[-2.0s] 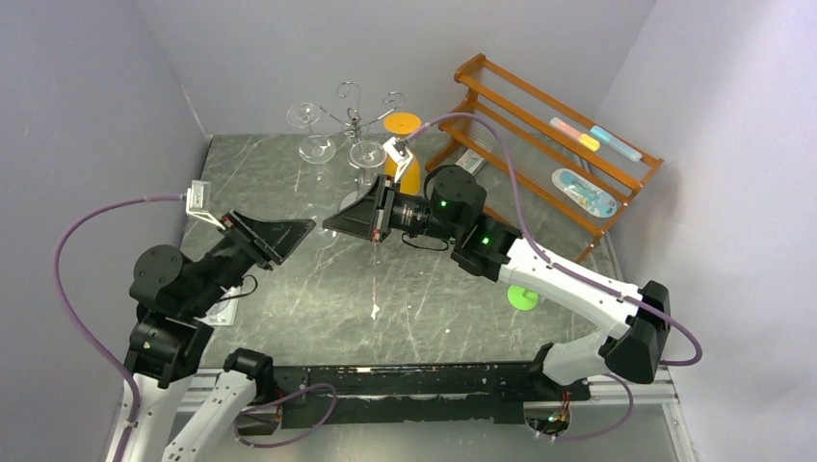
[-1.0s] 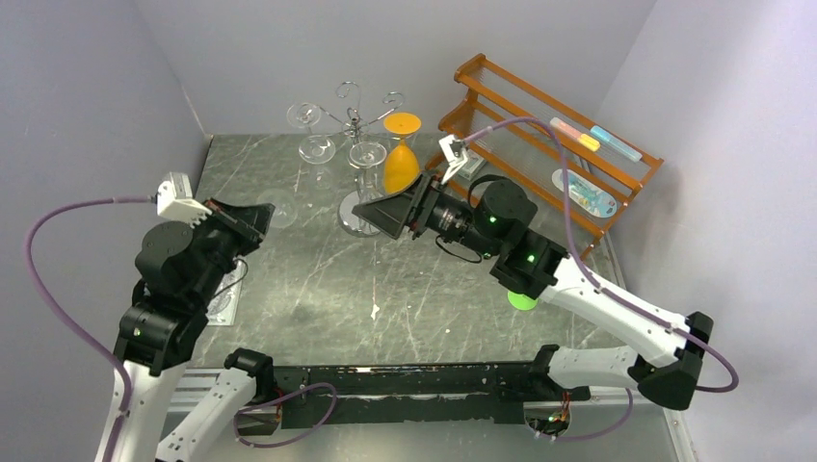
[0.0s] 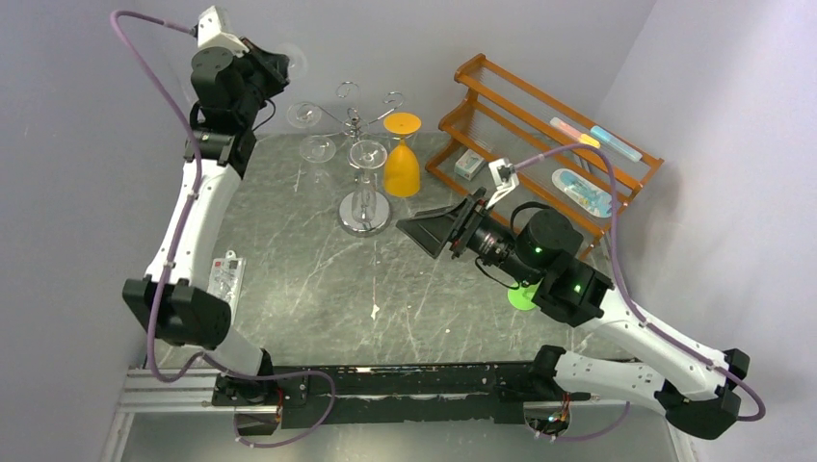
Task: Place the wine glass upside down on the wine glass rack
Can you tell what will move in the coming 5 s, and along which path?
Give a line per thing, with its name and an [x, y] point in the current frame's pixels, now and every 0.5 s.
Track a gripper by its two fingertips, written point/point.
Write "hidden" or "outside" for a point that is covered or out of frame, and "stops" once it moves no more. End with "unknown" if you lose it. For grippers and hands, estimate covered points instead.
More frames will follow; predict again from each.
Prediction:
clear wine glass: [286, 79] [313, 82] [325, 86] [331, 99] [337, 106] [345, 102] [345, 102] [342, 103] [339, 109] stops
robot's left gripper: [286, 58]/[287, 58] [322, 62]/[322, 62] [326, 63]/[326, 62] [331, 80]/[331, 80] [342, 84]/[342, 84] [347, 73]/[347, 73] [343, 75]/[343, 74] [337, 77]/[338, 77] [327, 81]/[331, 77] [307, 77]/[320, 68] [264, 102]/[297, 95]
robot's right gripper: [399, 220]/[416, 213] [404, 213]/[425, 207] [401, 201]/[425, 194] [401, 201]/[425, 194] [401, 201]/[424, 194] [401, 201]/[424, 195] [398, 205]/[421, 199] [398, 204]/[421, 199] [397, 204]/[421, 199] [404, 201]/[427, 198] [413, 209]/[445, 207]

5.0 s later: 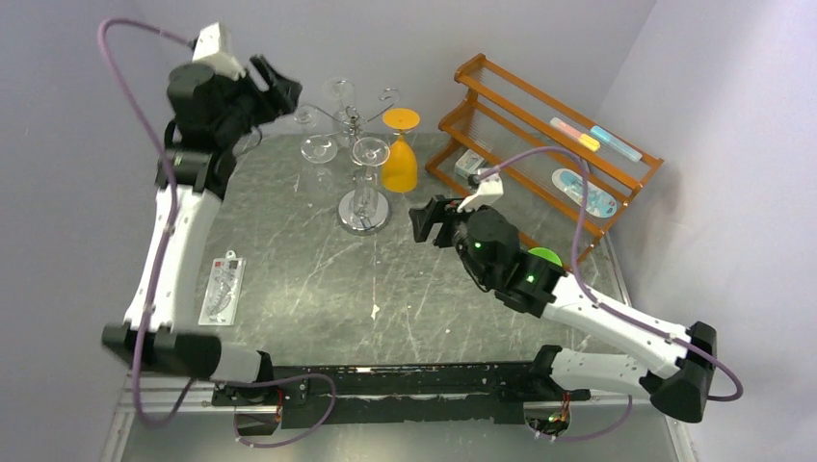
green wine glass: [535, 276] [535, 276] [535, 276] [526, 272] [485, 249] [427, 253] [412, 251] [406, 253] [417, 238] [412, 242] [422, 247]
robot's left gripper: [269, 92]/[300, 84] [249, 183]/[289, 181] [274, 220]/[307, 218] [278, 222]/[309, 218] [293, 234]/[320, 227] [340, 265]/[360, 261] [374, 269]/[381, 268] [372, 263]/[373, 263] [380, 245]/[381, 245] [368, 229]/[369, 230] [383, 216]/[383, 217]
robot's right gripper: [412, 209]/[444, 207] [471, 197]/[505, 205] [508, 229]/[539, 245] [518, 253]/[520, 254] [488, 229]/[488, 229] [436, 237]/[436, 237] [423, 237]/[423, 237] [415, 231]/[429, 236] [428, 210]/[449, 217] [450, 201]/[472, 204] [427, 201]/[441, 208]

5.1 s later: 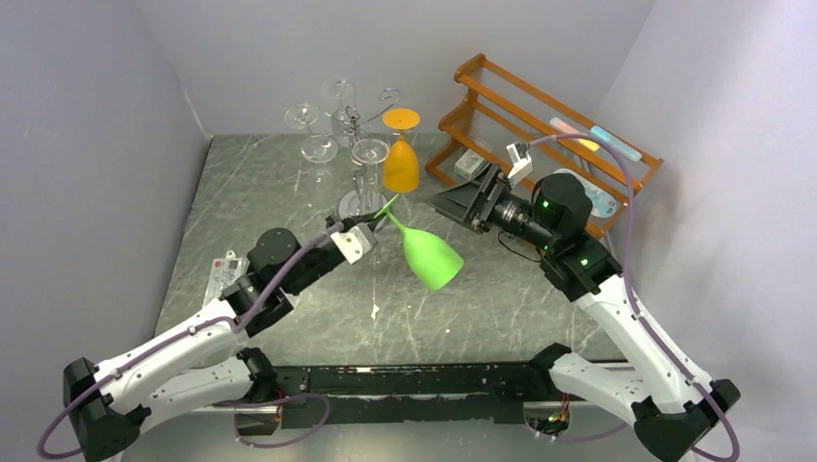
green wine glass: [425, 248] [429, 233] [422, 220] [431, 206] [437, 155] [431, 90] [403, 78] [381, 81] [375, 94] [377, 105] [383, 108]
robot's left gripper: [385, 211]/[385, 212] [403, 196]/[404, 196] [406, 192]/[406, 192] [403, 180]/[411, 205] [397, 197]/[410, 225] [299, 189]/[329, 194] [267, 210]/[300, 210] [268, 214]/[302, 213] [251, 219]/[285, 213] stops
robot's right gripper: [427, 197]/[436, 206] [413, 186]/[418, 197] [411, 185]/[414, 191] [424, 188]/[424, 188] [459, 148]/[459, 148] [423, 79]/[423, 79] [387, 59]/[387, 59] [364, 75]/[364, 75] [363, 86]/[363, 86] [365, 91]/[365, 91] [370, 92]/[370, 92]

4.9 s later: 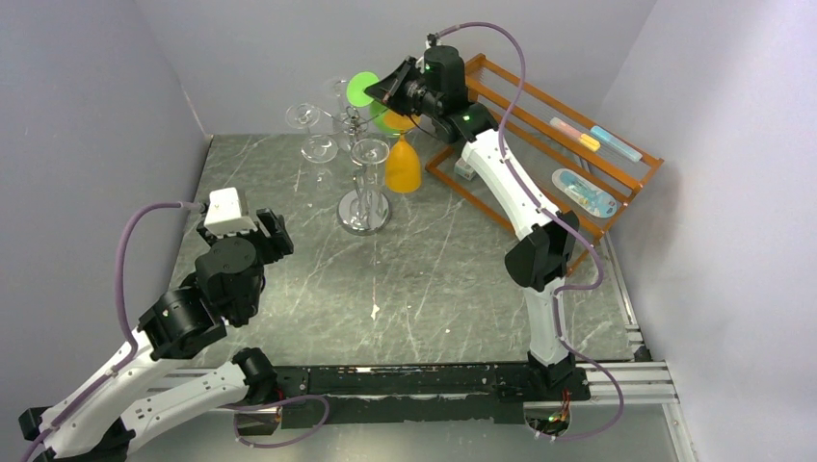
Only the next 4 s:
green wine glass: [380, 107] [389, 110] [401, 109] [409, 106] [406, 116] [392, 120] stops
robot's left gripper: [247, 221]/[281, 215] [246, 223]/[280, 216] [245, 223]/[279, 217] [245, 225]/[279, 218] [244, 225]/[279, 218] [244, 225]/[279, 218] [241, 226]/[282, 217] [215, 223]/[261, 212] [198, 221]/[247, 215]
robot's right gripper: [368, 92]/[368, 92] [375, 94]/[376, 94] [393, 91]/[393, 91] [392, 86]/[394, 87] [389, 82]/[398, 88] [388, 81]/[406, 93] [413, 97]/[444, 111] [503, 162]/[542, 177] [539, 196]/[582, 212]

